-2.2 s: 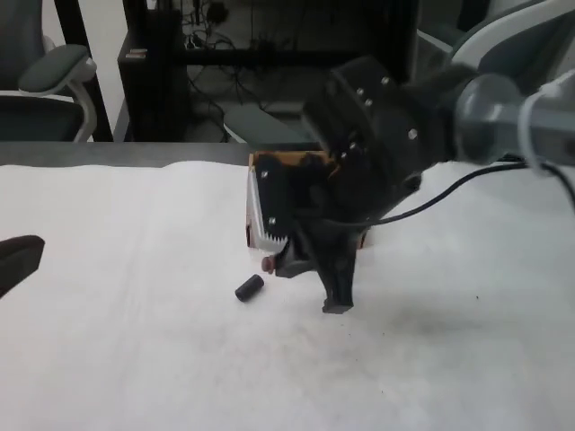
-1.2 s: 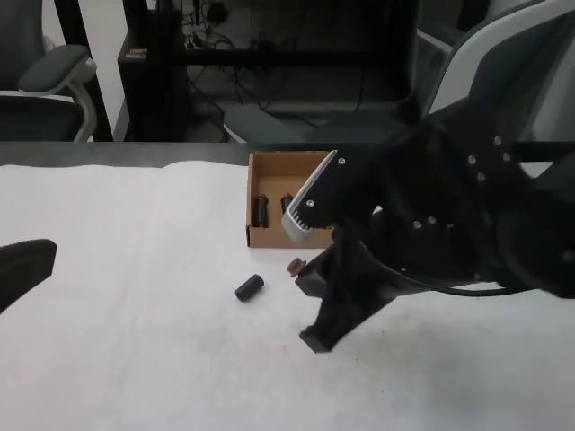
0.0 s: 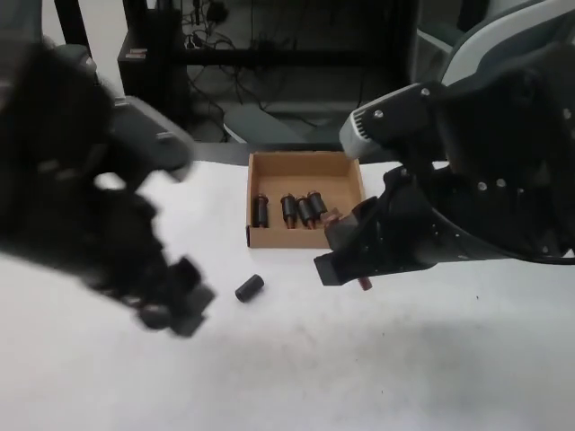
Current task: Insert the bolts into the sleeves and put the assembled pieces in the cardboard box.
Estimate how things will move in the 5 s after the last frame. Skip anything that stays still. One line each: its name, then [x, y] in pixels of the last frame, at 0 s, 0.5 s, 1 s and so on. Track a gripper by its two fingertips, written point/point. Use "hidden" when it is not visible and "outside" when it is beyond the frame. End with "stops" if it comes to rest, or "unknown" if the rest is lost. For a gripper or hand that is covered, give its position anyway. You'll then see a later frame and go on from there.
copper-colored bolt: [349, 251] [349, 250] [344, 254] [335, 259] [331, 262] [330, 264] [325, 258] [321, 252] [324, 249] [341, 237] [352, 221]
black cylindrical sleeve: [249, 288] hidden hidden hidden hidden hidden hidden [249, 288] hidden [249, 288] [260, 261]
robot's left gripper: [151, 253]/[198, 301] [219, 267]/[259, 309] [231, 276]/[269, 316] [244, 276]/[280, 312] [235, 278]/[270, 313] [223, 266]/[256, 302] [234, 263]/[263, 293] [243, 272]/[267, 298] [242, 285]/[265, 310] [251, 288]/[262, 299] [261, 263]/[274, 273]
robot's right gripper: [336, 237]/[345, 232] [338, 235]/[347, 230] [331, 239]/[340, 234] [320, 246]/[329, 241] [316, 249]/[325, 243] [315, 250]/[323, 244] [314, 250]/[322, 245] [308, 238]/[317, 233] [308, 238]/[316, 232] [330, 222]/[338, 217] [338, 207]/[347, 202]

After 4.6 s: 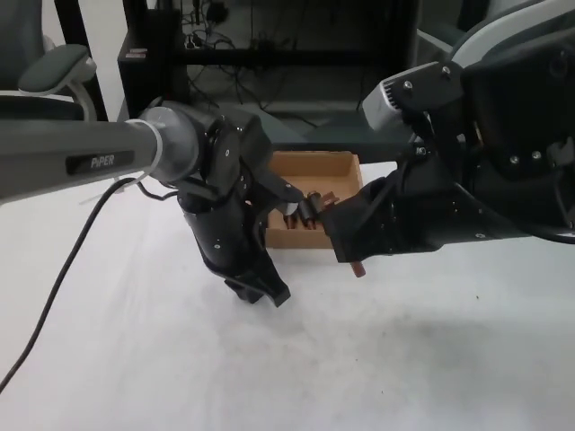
copper-colored bolt: [342, 236] [354, 217] [358, 176] [329, 144] [303, 113] [298, 104] [292, 99] [286, 99] [279, 103] stops
black cylindrical sleeve: [249, 288] [262, 254] [261, 248] [255, 212] [251, 184] [260, 183] [275, 184] [280, 183] [278, 177] [276, 174] [275, 165]
robot's left gripper: [251, 287]/[262, 298] [264, 253]/[277, 263] [263, 245]/[277, 256] [278, 204]/[293, 214] [245, 182]/[259, 191] [258, 193]/[272, 202] [269, 183]/[283, 190] [276, 181]/[290, 189] [273, 173]/[288, 180] [272, 171]/[287, 177] [272, 160]/[287, 166]
robot's right gripper: [331, 221]/[340, 216] [343, 200]/[351, 196] [350, 158]/[359, 155] [305, 133]/[313, 134] [303, 93]/[311, 95] [298, 83]/[306, 87] [294, 79]/[302, 82] [291, 73]/[299, 76] [283, 77]/[291, 79] stops

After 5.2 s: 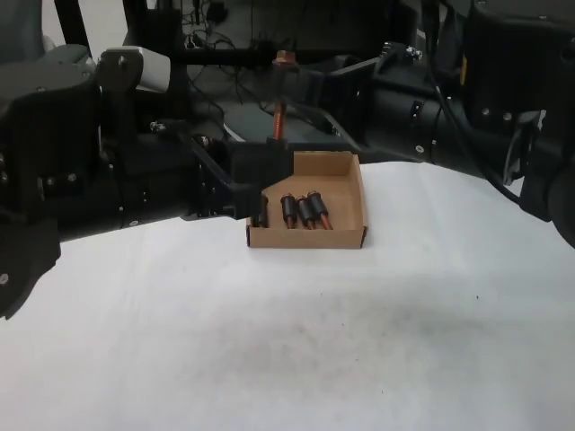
copper-colored bolt: [280, 101] [272, 114] [268, 133] hidden hidden [254, 178] [269, 179] [287, 169] [294, 174] [292, 188] [291, 202]
black cylindrical sleeve: [275, 159] [270, 155] [267, 154] hidden hidden [255, 175] [272, 174] [290, 164] [296, 169] [294, 183] [292, 198]
robot's left gripper: [272, 157]/[287, 162] [267, 153]/[283, 157] [261, 149]/[278, 153] [257, 144]/[274, 148] [255, 150]/[272, 156] [241, 192]/[257, 202] [278, 167]/[292, 175] [301, 140]/[315, 145] [295, 177]/[308, 181] [291, 183]/[305, 188] [285, 197]/[313, 207]
robot's right gripper: [279, 78]/[287, 80] [266, 94]/[276, 96] [260, 114]/[270, 115] [211, 120]/[272, 122] [212, 128]/[277, 129] [256, 144]/[322, 139] [314, 262]/[375, 230] [335, 301]/[384, 246] stops

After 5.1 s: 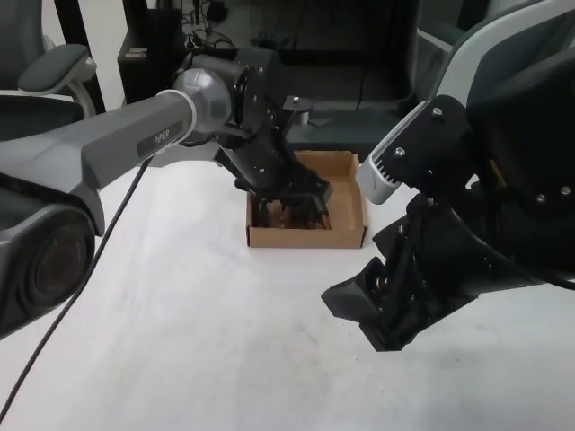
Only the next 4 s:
robot's left gripper: [279, 196]/[315, 208] [270, 195]/[310, 210] [261, 151]/[307, 169] [248, 124]/[301, 145] [168, 179]/[219, 205] [95, 284]/[149, 320] [111, 365]/[158, 396] [97, 399]/[145, 425] [89, 395]/[139, 419]
robot's right gripper: [336, 303]/[384, 246] [336, 303]/[384, 246] [340, 298]/[389, 242] [376, 240]/[439, 189] [433, 224]/[507, 191] outside [555, 401]/outside [555, 414]/outside [558, 411]/outside

